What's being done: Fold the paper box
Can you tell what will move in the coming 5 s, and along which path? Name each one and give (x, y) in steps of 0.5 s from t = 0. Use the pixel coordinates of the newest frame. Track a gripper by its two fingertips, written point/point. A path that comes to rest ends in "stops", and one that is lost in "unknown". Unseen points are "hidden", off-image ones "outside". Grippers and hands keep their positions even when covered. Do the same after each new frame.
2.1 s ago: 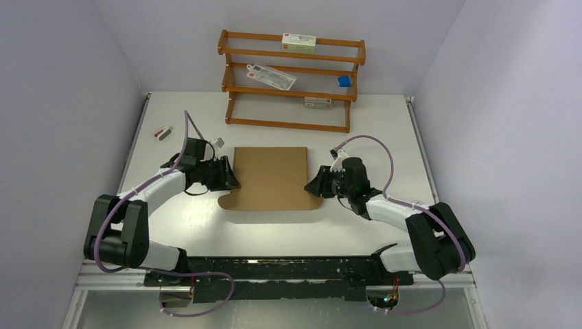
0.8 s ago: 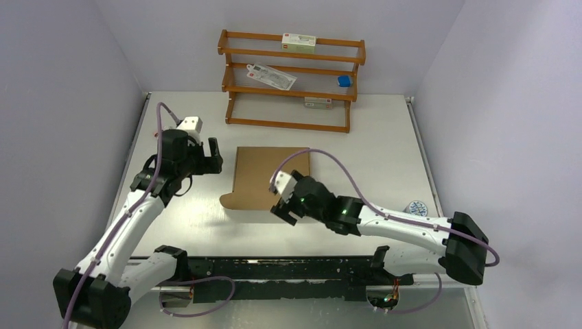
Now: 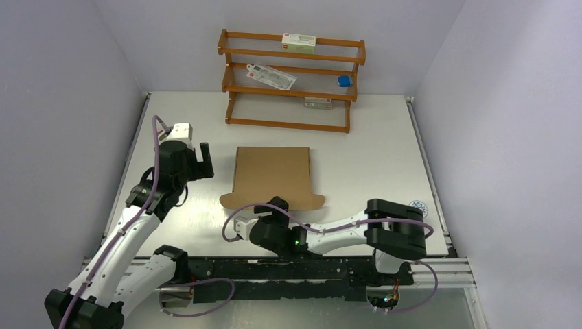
brown cardboard box: (272, 179) (273, 176) (268, 173) (271, 163) (276, 155) (276, 149) stops
robot's left gripper: (181, 163)/(209, 161) (183, 162)/(211, 161) (179, 140)/(208, 141) (179, 140)/(210, 145) (199, 141)/(226, 148) (207, 134)/(232, 143) (203, 122)/(227, 130) (212, 116)/(232, 125) (217, 107)/(234, 118) (227, 115)/(236, 123) (232, 117)/(236, 121)
robot's right gripper: (273, 214)/(275, 197) (274, 200)/(274, 200) (268, 176)/(268, 175) (279, 154)/(279, 154) (278, 139)/(278, 139) (283, 138)/(286, 128) (306, 130)/(323, 110) (321, 130)/(339, 117) (322, 132)/(333, 123) (321, 128)/(325, 124) (322, 128)/(324, 126)

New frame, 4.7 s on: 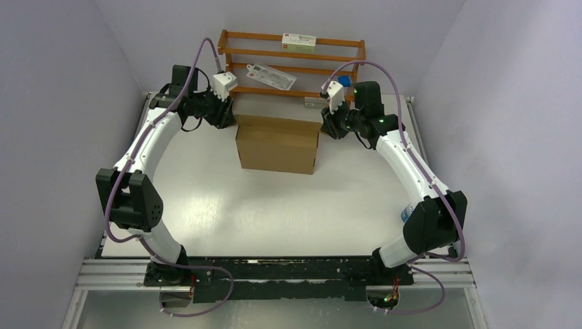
robot's left gripper: (230, 116)/(236, 122) (233, 117)/(235, 120) (234, 119)/(236, 121) (241, 125)/(241, 125) (241, 129)/(241, 129) (242, 131)/(242, 131) (241, 132)/(241, 132) (241, 132)/(241, 132) (241, 132)/(241, 132) (240, 137)/(240, 137) (239, 140)/(239, 140)
robot's right gripper: (321, 129)/(324, 126) (323, 128)/(325, 126) (324, 130)/(325, 129) (326, 132)/(326, 132) (322, 134)/(323, 134) (321, 135)/(321, 135) (321, 134)/(321, 134) (321, 134)/(321, 134) (320, 134)/(320, 134) (320, 137)/(320, 137) (318, 138)/(319, 138)

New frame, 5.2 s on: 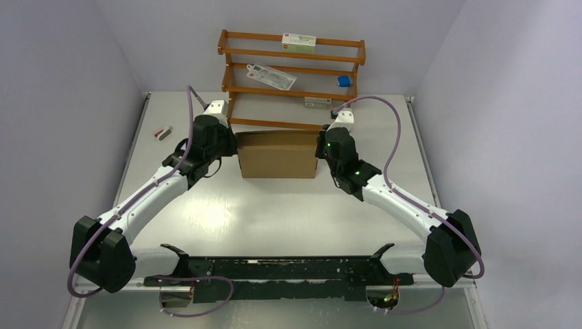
brown cardboard box: (278, 154) (277, 156) (276, 158) (276, 160) (276, 165) (275, 165) (274, 164) stops
robot's left gripper: (239, 141)/(239, 141) (230, 150)/(243, 150) (214, 134)/(235, 132) (227, 136)/(237, 133) (235, 150)/(239, 149) (226, 150)/(237, 148) (215, 153)/(231, 147) (222, 162)/(235, 151) (225, 159)/(235, 147) (227, 159)/(231, 155) (229, 156)/(232, 154)
robot's right gripper: (318, 139)/(319, 139) (305, 146)/(320, 145) (304, 130)/(325, 132) (311, 127)/(325, 130) (310, 135)/(321, 138) (310, 136)/(318, 138) (309, 138)/(315, 139) (306, 139)/(312, 140) (305, 141)/(311, 141) stops

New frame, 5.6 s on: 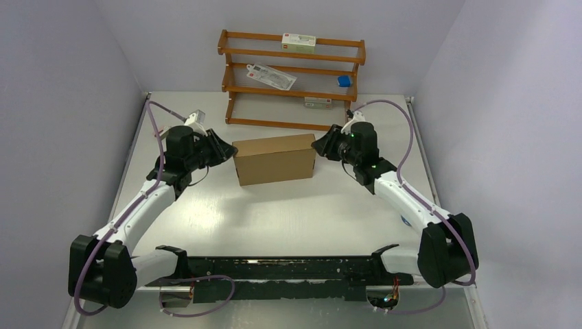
robot's left gripper: (232, 153)/(236, 152) (233, 152)/(237, 150) (234, 152)/(237, 151) (234, 152)/(237, 150) (230, 150)/(236, 147) (209, 142)/(228, 138) (200, 147)/(225, 146) (208, 152)/(232, 151) (217, 156)/(237, 152) (215, 141)/(234, 136) (223, 141)/(240, 136)
robot's right gripper: (314, 145)/(320, 146) (316, 147)/(319, 148) (316, 148)/(318, 149) (315, 147)/(317, 149) (316, 145)/(322, 147) (312, 142)/(328, 141) (284, 143)/(300, 124) (311, 143)/(329, 138) (310, 150)/(321, 153) (312, 144)/(321, 148) (312, 148)/(316, 151)

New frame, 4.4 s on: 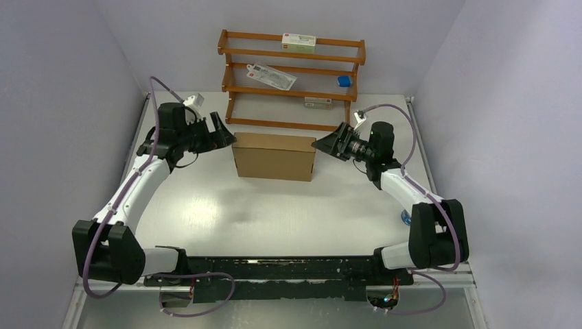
brown cardboard box: (274, 156) (274, 156) (274, 157) (275, 158) (275, 159) (276, 159) (276, 159) (275, 160) (274, 161) (274, 163) (276, 181)
robot's left gripper: (215, 144)/(235, 139) (222, 141)/(239, 136) (231, 143)/(241, 140) (234, 143)/(241, 141) (231, 143)/(241, 141) (212, 137)/(230, 135) (200, 144)/(227, 147) (183, 151)/(212, 151) (183, 151)/(212, 151) (182, 150)/(211, 150) (162, 153)/(193, 149)
robot's right gripper: (313, 143)/(322, 148) (312, 147)/(317, 151) (314, 150)/(316, 151) (315, 149)/(317, 150) (316, 149)/(318, 150) (315, 139)/(328, 138) (286, 143)/(300, 123) (277, 160)/(285, 136) (276, 162)/(281, 140) (276, 166)/(280, 146) (283, 196)/(283, 179)

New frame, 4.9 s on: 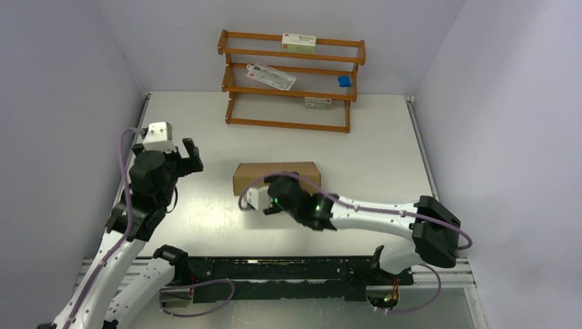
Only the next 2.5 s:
brown cardboard box: (276, 180) (274, 189) (261, 188) stops
robot's left gripper: (165, 151)/(196, 147) (160, 165)/(190, 161) (161, 167)/(191, 163) (159, 168)/(189, 162) (145, 171)/(176, 164) (138, 173)/(168, 166)
robot's right gripper: (281, 190)/(282, 172) (281, 213)/(279, 192) (269, 223)/(275, 196) (294, 165)/(319, 155) (365, 149)/(393, 156) (377, 159)/(406, 166)

